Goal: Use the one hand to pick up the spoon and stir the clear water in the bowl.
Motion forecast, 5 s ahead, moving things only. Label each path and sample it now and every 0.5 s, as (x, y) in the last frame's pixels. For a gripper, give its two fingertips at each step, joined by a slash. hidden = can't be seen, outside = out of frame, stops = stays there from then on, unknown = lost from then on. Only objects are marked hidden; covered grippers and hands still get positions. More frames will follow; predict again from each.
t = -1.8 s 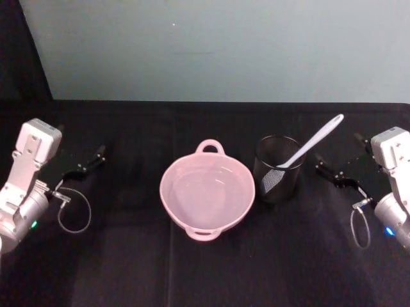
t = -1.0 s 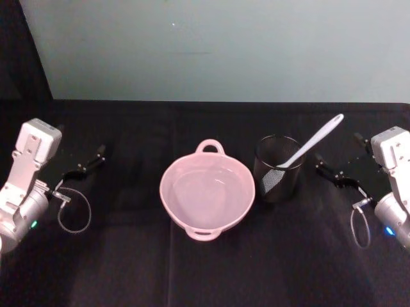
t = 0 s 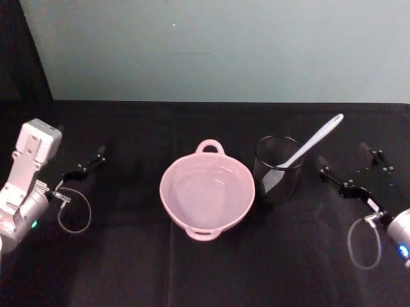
white silicone spoon: (301, 153) (301, 153) (301, 153) (301, 153) (301, 153) (302, 154) (305, 151) (312, 142) (319, 121) (314, 98) (265, 99)
robot's right gripper: (319, 162)/(358, 148) (316, 147)/(350, 150) (307, 132)/(337, 143) (304, 124)/(333, 136) (306, 124)/(332, 135) (313, 127)/(325, 132) (318, 130)/(322, 132) (324, 119)/(329, 119) (337, 95)/(342, 94) (316, 62)/(322, 59) (253, 68)/(258, 65)

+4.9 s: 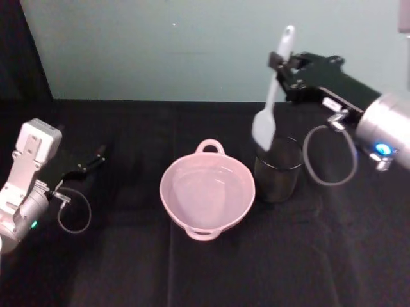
white silicone spoon: (273, 90) (233, 138) (209, 157) (189, 168) (198, 168) (208, 169) (194, 173) (195, 158) (217, 147) (216, 166) (195, 168)
robot's right gripper: (267, 61)/(272, 58) (222, 112)/(227, 109) (207, 149)/(211, 145) (182, 144)/(186, 140) (198, 123)/(202, 120) (212, 138)/(217, 135) (183, 157)/(187, 153) (184, 128)/(189, 125) (219, 119)/(224, 117) (212, 149)/(217, 146) (182, 146)/(186, 143)

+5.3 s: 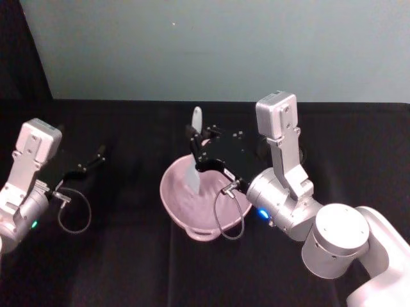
white silicone spoon: (194, 152) (227, 143) (217, 169) (189, 168) (208, 147) (223, 159) (198, 177) (203, 158) (222, 145) (213, 171) (186, 165)
robot's right gripper: (189, 130)/(194, 127) (221, 121)/(226, 119) (209, 154)/(213, 151) (176, 144)/(181, 141) (208, 118)/(213, 115) (222, 144)/(227, 141) (186, 169)/(191, 166) (190, 140)/(195, 138) (216, 125)/(221, 122) (207, 150)/(213, 147) (181, 144)/(187, 141)

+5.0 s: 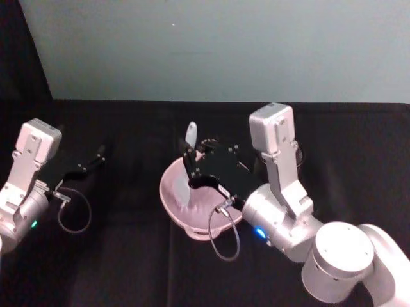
white silicone spoon: (186, 165) (208, 141) (198, 162) (189, 183) (190, 157) (222, 150) (218, 151) (203, 153) (198, 153) (231, 148) (215, 172)
robot's right gripper: (181, 144)/(187, 141) (205, 120)/(210, 117) (227, 137)/(232, 134) (185, 166)/(190, 162) (179, 141)/(185, 138) (220, 127)/(225, 124) (212, 158)/(217, 155) (175, 164)/(180, 160) (194, 127)/(199, 124) (224, 129)/(229, 126) (209, 155)/(214, 152)

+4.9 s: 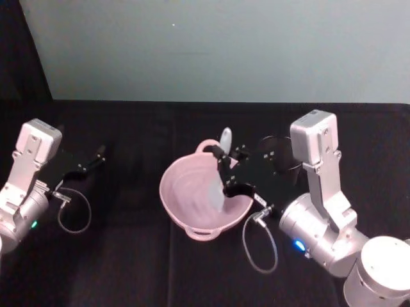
white silicone spoon: (220, 170) (193, 180) (187, 168) (216, 154) (224, 165) (204, 178) (203, 164) (225, 155) (248, 138) (270, 114) (306, 103)
robot's right gripper: (215, 150)/(220, 147) (188, 159)/(194, 156) (182, 146)/(187, 143) (206, 126)/(212, 124) (227, 143)/(232, 140) (192, 166)/(197, 163) (194, 143)/(200, 140) (222, 131)/(227, 129) (243, 114)/(249, 113) (279, 85)/(285, 85) (318, 73)/(324, 73)

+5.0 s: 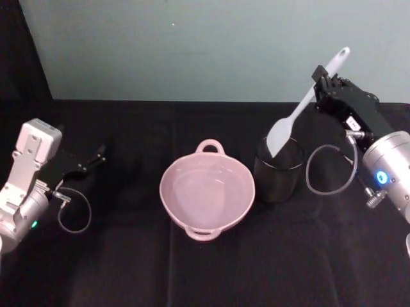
white silicone spoon: (306, 103) (311, 108) (305, 118) (301, 131) (300, 144) (302, 148) (304, 153) stops
robot's right gripper: (318, 73)/(324, 73) (321, 78)/(327, 79) (318, 87)/(322, 88) (313, 105)/(317, 106) (314, 117)/(319, 118) (316, 122)/(321, 124) (318, 128)/(323, 130) (322, 131)/(326, 133) (320, 129)/(328, 133) (311, 126)/(334, 136) (309, 137)/(348, 146)

